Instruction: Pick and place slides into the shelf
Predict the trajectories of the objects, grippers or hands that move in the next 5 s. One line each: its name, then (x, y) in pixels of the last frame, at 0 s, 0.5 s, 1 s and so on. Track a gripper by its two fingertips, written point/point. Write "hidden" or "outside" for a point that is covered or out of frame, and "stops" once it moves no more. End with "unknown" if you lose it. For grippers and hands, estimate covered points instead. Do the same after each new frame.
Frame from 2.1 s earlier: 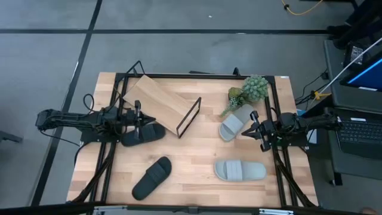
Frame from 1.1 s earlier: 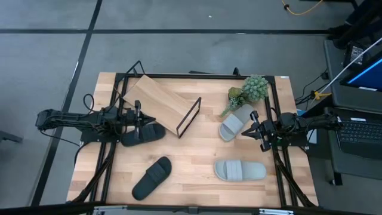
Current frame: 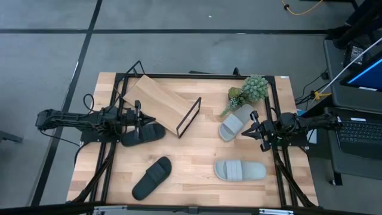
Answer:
robot's right gripper: (242, 135)/(242, 134) (242, 135)/(242, 134) (242, 135)/(242, 134) (242, 135)/(242, 134) (242, 135)/(242, 134) (242, 135)/(242, 134) (243, 134)/(243, 133) (242, 123)/(242, 123) (239, 113)/(239, 113) (232, 117)/(232, 117) (232, 127)/(232, 127)

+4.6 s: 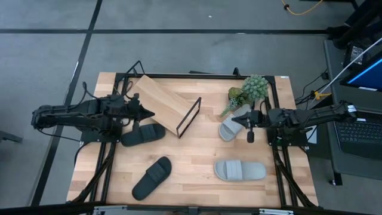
robot's left gripper: (155, 115)/(155, 115) (156, 118)/(156, 118) (156, 118)/(156, 118) (156, 118)/(156, 118) (156, 118)/(156, 118) (155, 115)/(155, 115) (155, 115)/(155, 115) (155, 111)/(156, 116) (155, 110)/(156, 116) (155, 112)/(155, 118) (150, 127)/(149, 133)

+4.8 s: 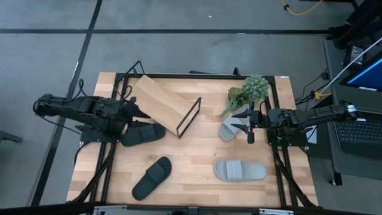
robot's left gripper: (151, 119)/(151, 124) (149, 133)/(148, 138) (152, 124)/(152, 129) (156, 133)/(156, 139) (146, 133)/(150, 137) (143, 136)/(147, 140) (145, 138)/(149, 141) (138, 137)/(143, 139) (141, 139)/(146, 142) (145, 140)/(148, 145) (140, 131)/(141, 137)

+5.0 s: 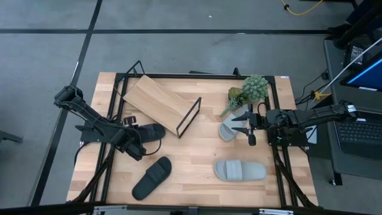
black slide sandal: (143, 135) (143, 135) (144, 135) (145, 136) (144, 139) (143, 146) (142, 142) (142, 121) (143, 106) (145, 97) (144, 94)
robot's left gripper: (140, 131)/(141, 137) (141, 130)/(140, 135) (144, 131)/(143, 136) (146, 132)/(146, 137) (148, 138)/(148, 138) (146, 145)/(146, 145) (141, 133)/(141, 133) (143, 114)/(143, 114) (142, 97)/(142, 97) (146, 88)/(146, 88) (142, 86)/(142, 86)

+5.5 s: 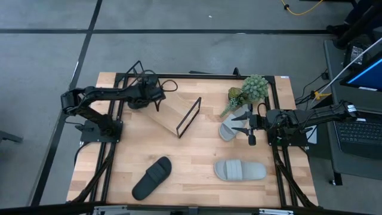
robot's left gripper: (143, 85)/(143, 85) (139, 81)/(139, 81) (138, 80)/(138, 80) (137, 80)/(137, 80) (139, 83)/(139, 83) (138, 81)/(138, 84) (136, 78)/(136, 83) (138, 79)/(138, 85) (136, 80)/(136, 85) (138, 78)/(140, 83) (150, 93)/(152, 99)

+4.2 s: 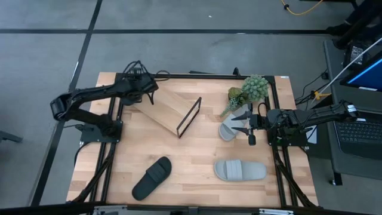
robot's left gripper: (137, 78)/(137, 83) (142, 81)/(145, 87) (154, 102)/(155, 108) (163, 119)/(163, 125) (161, 137)/(161, 142) (156, 152)/(156, 158) (151, 167)/(150, 172) (151, 172)/(150, 178) stops

